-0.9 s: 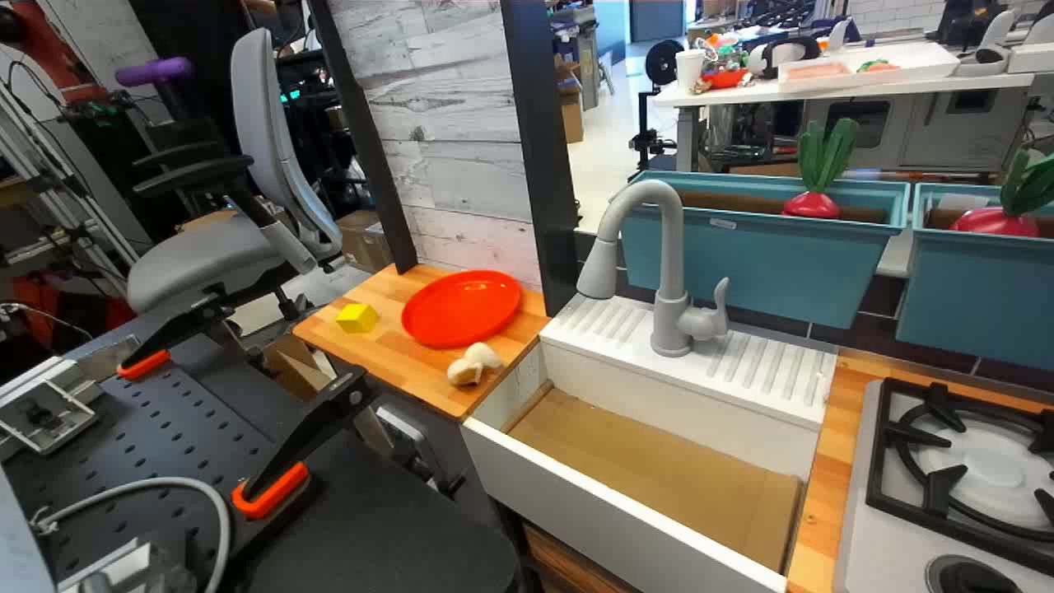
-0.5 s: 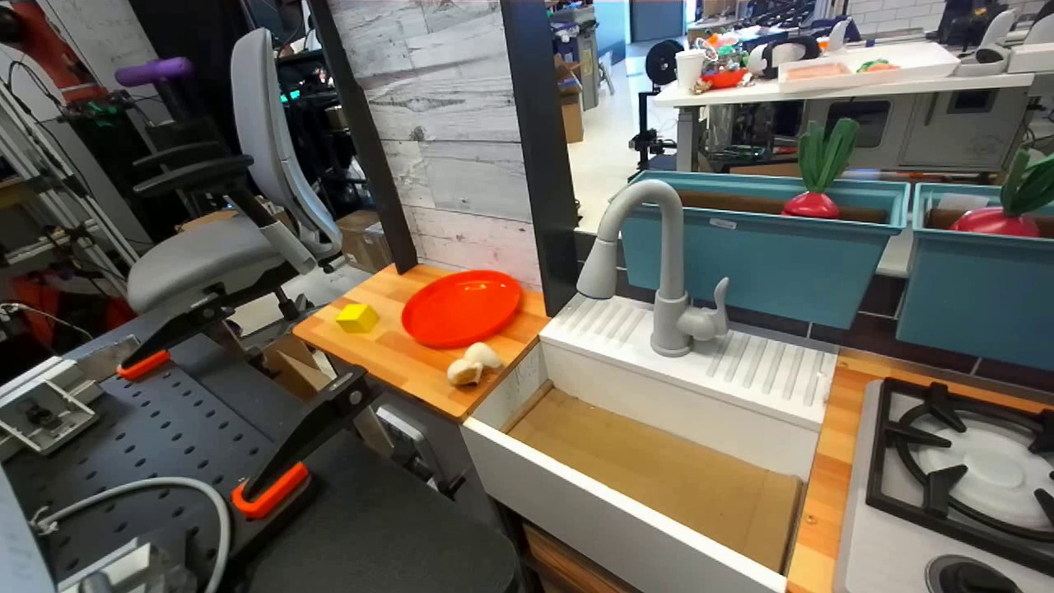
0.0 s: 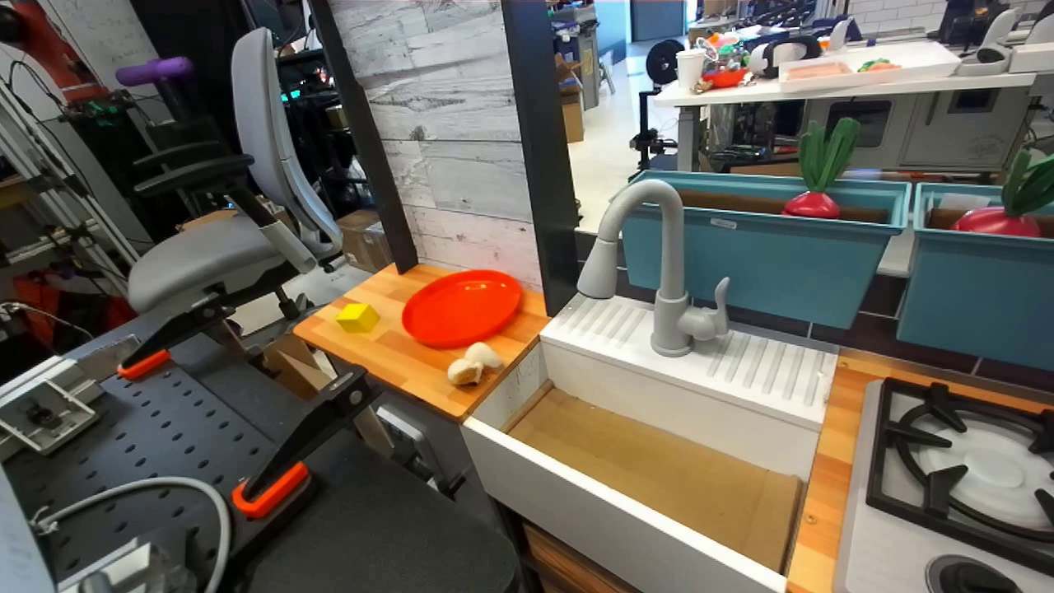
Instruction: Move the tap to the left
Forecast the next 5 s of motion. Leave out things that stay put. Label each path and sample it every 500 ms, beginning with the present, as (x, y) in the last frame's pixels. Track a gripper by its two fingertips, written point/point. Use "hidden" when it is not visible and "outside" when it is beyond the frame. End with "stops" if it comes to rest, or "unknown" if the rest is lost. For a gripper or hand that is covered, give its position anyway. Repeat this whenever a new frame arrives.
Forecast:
black robot gripper: outside outside outside outside (613, 215)/(618, 179) (612, 220)/(619, 186) (611, 225)/(620, 193) (605, 224)/(615, 196) (593, 211)/(601, 191) (593, 205)/(602, 185) (593, 200)/(602, 179)

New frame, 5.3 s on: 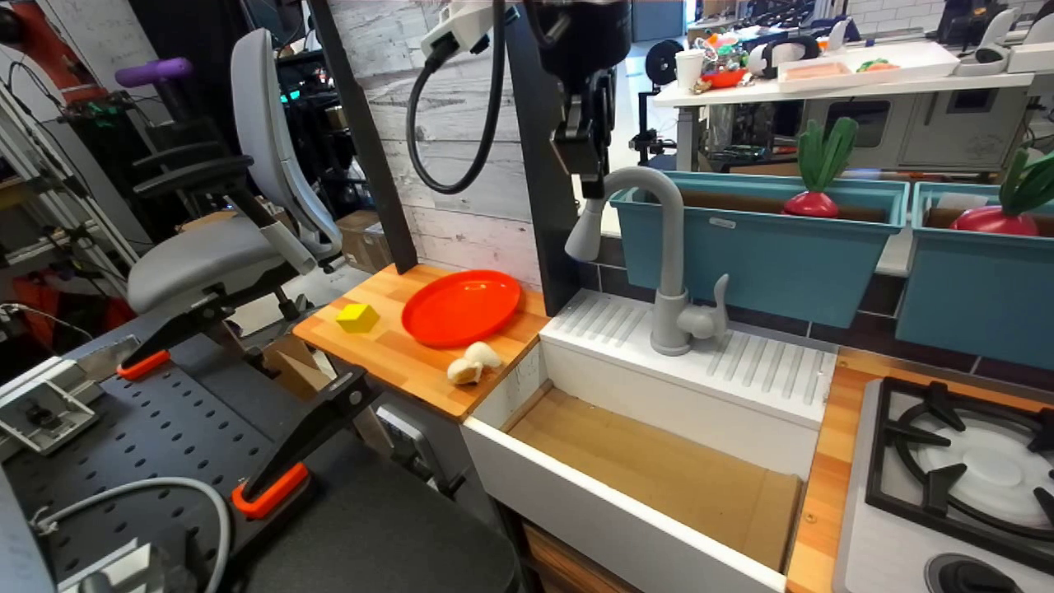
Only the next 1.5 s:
black robot gripper: (593, 196)/(603, 175) (583, 171)/(593, 147) (573, 147)/(583, 119) (565, 127)/(575, 97)

